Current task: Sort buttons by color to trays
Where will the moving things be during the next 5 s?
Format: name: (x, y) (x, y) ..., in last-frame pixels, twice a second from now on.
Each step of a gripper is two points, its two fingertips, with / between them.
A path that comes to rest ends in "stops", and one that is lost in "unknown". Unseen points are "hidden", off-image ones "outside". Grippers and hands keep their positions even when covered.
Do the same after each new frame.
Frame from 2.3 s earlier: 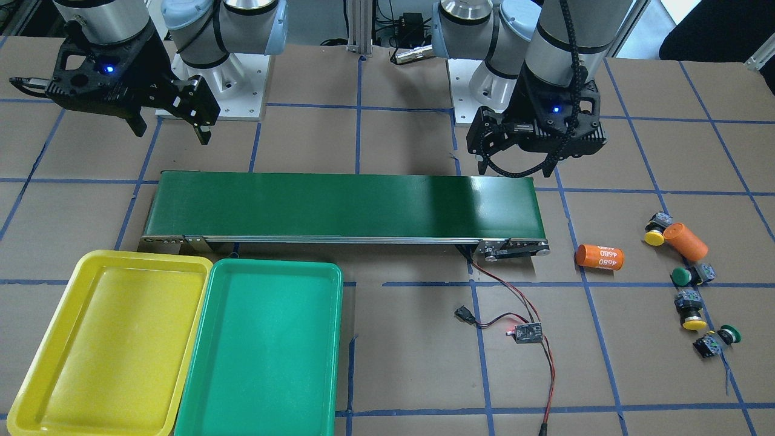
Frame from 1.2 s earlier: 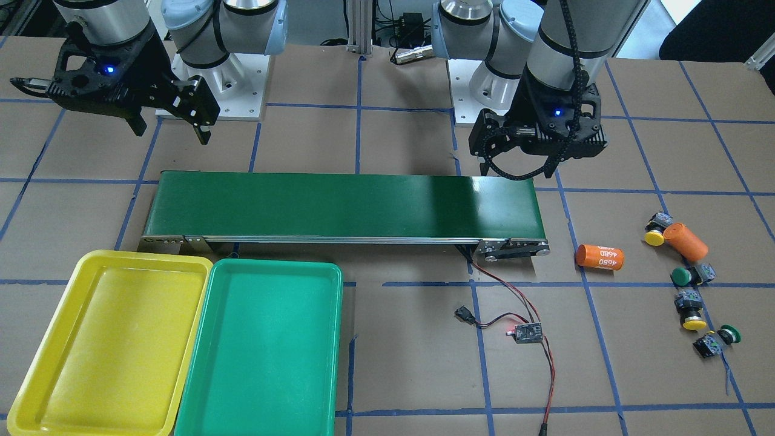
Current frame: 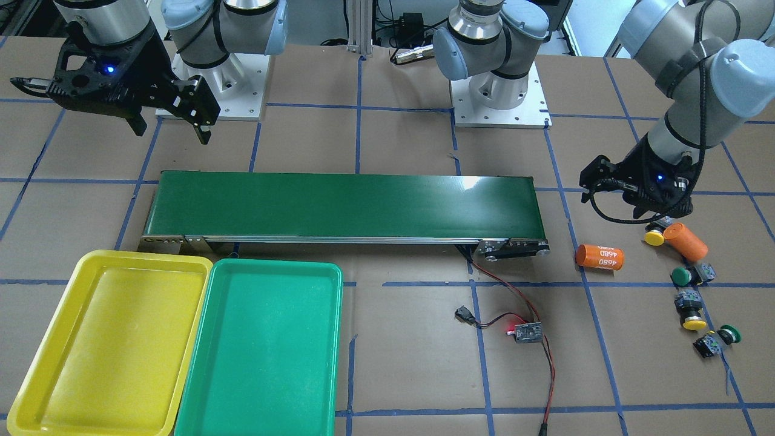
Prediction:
orange cylinder with white lettering: (599, 257) (599, 257) (599, 257) (599, 257) (599, 258) (595, 260) (558, 242) (521, 224) (500, 212) (483, 202) (473, 201)
robot's left gripper: (630, 213)/(583, 199) (633, 231)/(598, 202) (627, 249)/(599, 215) (623, 270)/(597, 236) (615, 275)/(590, 241) (607, 271)/(592, 250) (595, 262)/(583, 242) (537, 243)/(531, 222) (491, 211)/(489, 190) (488, 203)/(484, 182) (503, 216)/(491, 179)

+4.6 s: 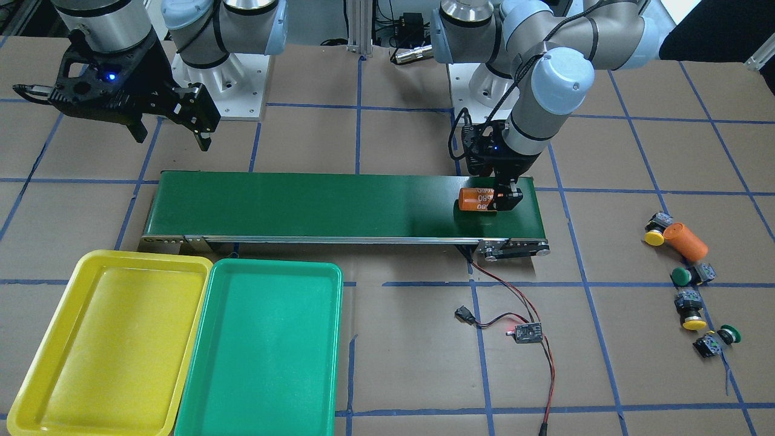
orange cylinder with white lettering: (478, 200) (471, 201) (463, 201) (453, 201) (443, 201) (434, 201) (425, 200) (416, 200) (408, 200) (399, 200) (390, 200)
plain orange cylinder: (685, 241) (685, 241) (685, 241) (685, 241) (686, 241) (686, 242) (686, 243) (686, 244) (686, 246) (685, 247) (670, 235)
robot's left gripper: (490, 205)/(484, 180) (514, 220)/(500, 184) (597, 235)/(571, 200) (668, 243)/(636, 210) (716, 250)/(683, 218) (710, 255)/(681, 222) (700, 257)/(673, 225) (697, 259)/(671, 227) (697, 262)/(672, 232) (685, 259)/(671, 241) (681, 249)/(668, 230)

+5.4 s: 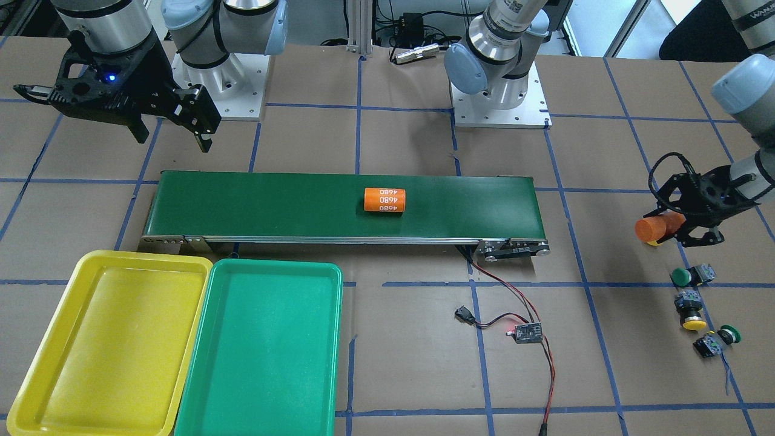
orange cylinder with white lettering: (384, 200) (375, 200) (367, 200) (358, 200) (350, 200) (341, 200) (335, 200) (326, 199) (316, 199) (307, 199) (299, 199)
plain orange cylinder: (659, 226) (586, 213) (512, 199) (483, 199) (474, 204) (467, 206) (461, 205) (452, 204) (442, 203) (434, 202) (426, 202)
yellow push button: (658, 229) (658, 229) (658, 229) (658, 229) (658, 229) (658, 229) (658, 229) (658, 229) (658, 230) (644, 228) (594, 221)
robot's left gripper: (656, 240)/(645, 220) (577, 224)/(570, 202) (496, 210)/(493, 188) (480, 216)/(477, 196) (498, 228)/(487, 193) (575, 233)/(551, 200) (649, 226)/(615, 201) (672, 231)/(637, 211) (675, 237)/(645, 220) (663, 232)/(648, 222) (635, 236)/(623, 221)

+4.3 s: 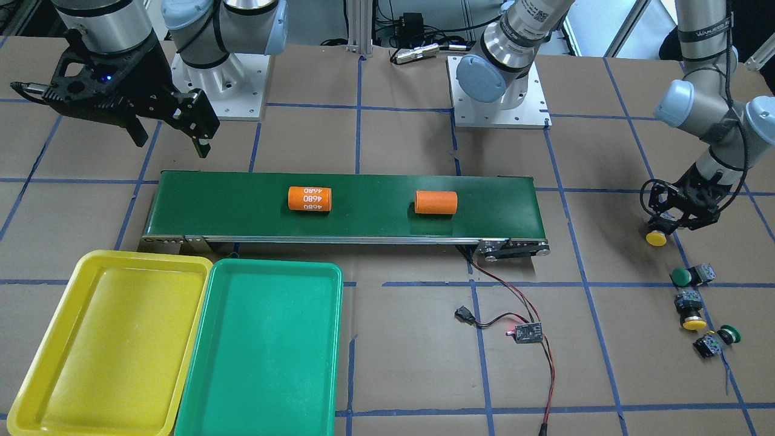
orange cylinder with white lettering: (310, 199) (302, 199) (293, 199) (284, 199) (273, 198) (266, 198) (256, 197) (247, 197) (237, 197) (228, 197) (219, 197)
plain orange cylinder: (436, 202) (428, 202) (420, 202) (411, 202) (401, 202) (394, 202) (385, 202) (375, 202) (365, 202) (356, 202) (347, 201)
yellow push button: (659, 230) (609, 223) (560, 217) (506, 206) (482, 202) (474, 206) (465, 207) (456, 206) (446, 206) (438, 206) (429, 206)
robot's left gripper: (665, 232)/(649, 223) (651, 236)/(637, 223) (577, 229)/(570, 212) (501, 211)/(500, 194) (497, 217)/(495, 187) (549, 235)/(536, 197) (655, 283)/(625, 243) (734, 333)/(699, 291) (758, 355)/(726, 312) (746, 359)/(716, 316) (734, 359)/(709, 319)

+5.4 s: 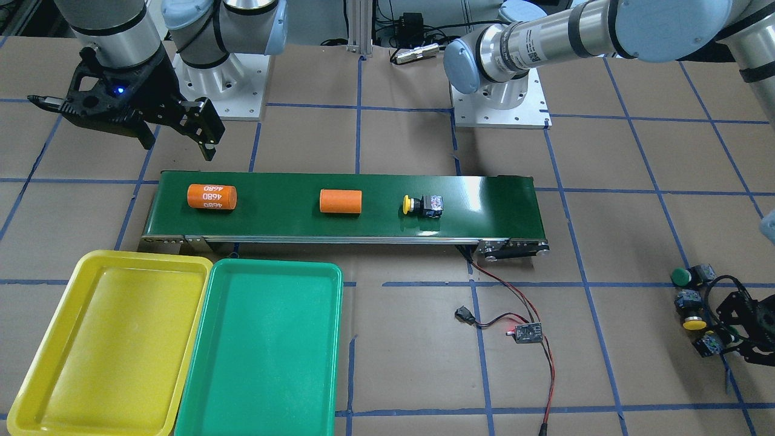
orange cylinder with white lettering: (212, 196) (202, 196) (193, 196) (184, 196) (175, 195) (166, 195) (149, 199) (131, 204) (106, 204) stops
plain orange cylinder: (340, 201) (331, 201) (322, 201) (314, 201) (306, 201) (297, 201) (288, 200) (278, 200) (268, 200) (258, 200) (249, 200)
yellow push button: (423, 206) (414, 206) (406, 206) (398, 206) (389, 205) (381, 205) (371, 205) (362, 205) (352, 205) (343, 205) (334, 205)
green push button: (717, 340) (703, 327) (668, 302) (585, 255) (521, 224) (461, 197) (451, 201) (442, 206) (433, 207) (424, 207) (414, 207)
robot's left gripper: (722, 351)/(710, 331) (733, 349)/(721, 328) (675, 316)/(668, 294) (574, 259)/(573, 238) (495, 214)/(497, 196) (461, 208)/(464, 191) (488, 227)/(485, 189) (580, 249)/(559, 211) (656, 274)/(621, 240) (692, 289)/(653, 260) (711, 301)/(671, 274)
robot's right gripper: (209, 157)/(154, 147) (210, 157)/(154, 147) (210, 158)/(154, 148) (194, 183)/(143, 166) (183, 197)/(154, 164) (183, 194)/(160, 157) (187, 195)/(171, 155) (198, 198)/(182, 159) (201, 198)/(185, 159) stops

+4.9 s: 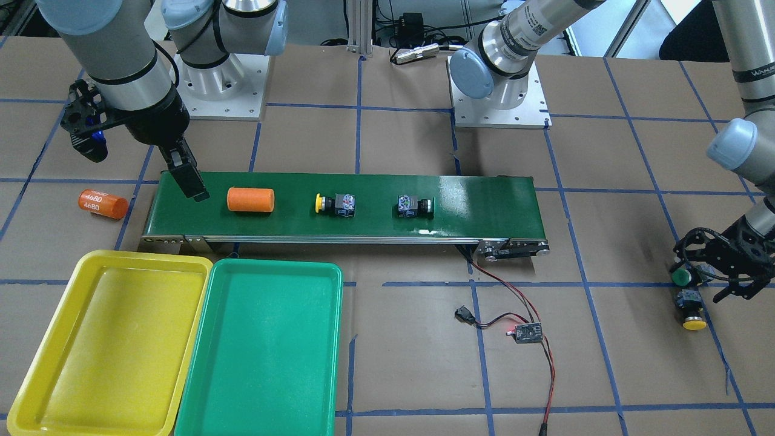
plain orange cylinder: (251, 200) (241, 199) (231, 199) (222, 199) (212, 199) (203, 199) (194, 199) (185, 198) (175, 198) (165, 198) (155, 196)
yellow push button: (335, 205) (326, 205) (317, 205) (308, 205) (298, 204) (289, 204) (281, 203) (247, 217) (197, 239) (147, 262) (120, 294)
green push button: (415, 207) (407, 207) (398, 207) (389, 207) (380, 207) (371, 206) (364, 206) (355, 206) (345, 205) (336, 205) (327, 205)
yellow push button: (690, 310) (686, 312) (681, 313) (668, 310) (584, 267) (499, 223) (458, 198) (441, 191) (432, 191) (423, 190) (415, 190)
robot's left gripper: (711, 300)/(671, 272) (702, 305)/(665, 280) (691, 305)/(666, 289) (680, 309)/(662, 296) (619, 284)/(604, 267) (514, 231)/(509, 214) (465, 194)/(467, 179) (469, 200)/(472, 172) (569, 237)/(554, 200) (673, 268)/(647, 231) (708, 284)/(681, 248)
robot's right gripper: (203, 198)/(187, 158) (233, 201)/(221, 161) (273, 220)/(264, 180) (290, 222)/(282, 183) (291, 220)/(284, 181) (296, 219)/(290, 181) (290, 218)/(285, 181) (282, 216)/(279, 196) (273, 228)/(271, 210) (182, 263)/(179, 244) (134, 306)/(130, 288)

